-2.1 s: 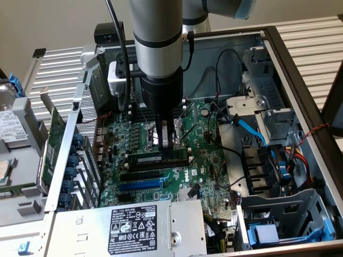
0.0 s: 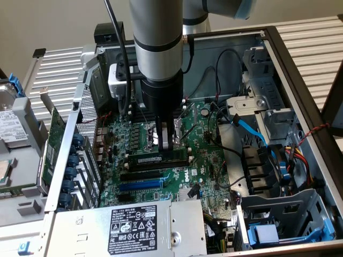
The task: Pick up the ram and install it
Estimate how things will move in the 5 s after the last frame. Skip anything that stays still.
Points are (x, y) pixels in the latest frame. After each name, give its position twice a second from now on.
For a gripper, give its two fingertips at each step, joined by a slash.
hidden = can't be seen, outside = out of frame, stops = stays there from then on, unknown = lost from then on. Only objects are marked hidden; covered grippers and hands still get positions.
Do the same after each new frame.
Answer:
black robot gripper: (167, 156)/(167, 154) (167, 156)/(167, 154) (167, 156)/(167, 154) (166, 153)/(166, 151) (165, 150)/(165, 148) (164, 150)/(164, 147) (162, 150)/(162, 147) (161, 149)/(161, 147) (161, 149)/(161, 147) (158, 150)/(158, 148) (156, 152)/(156, 150)

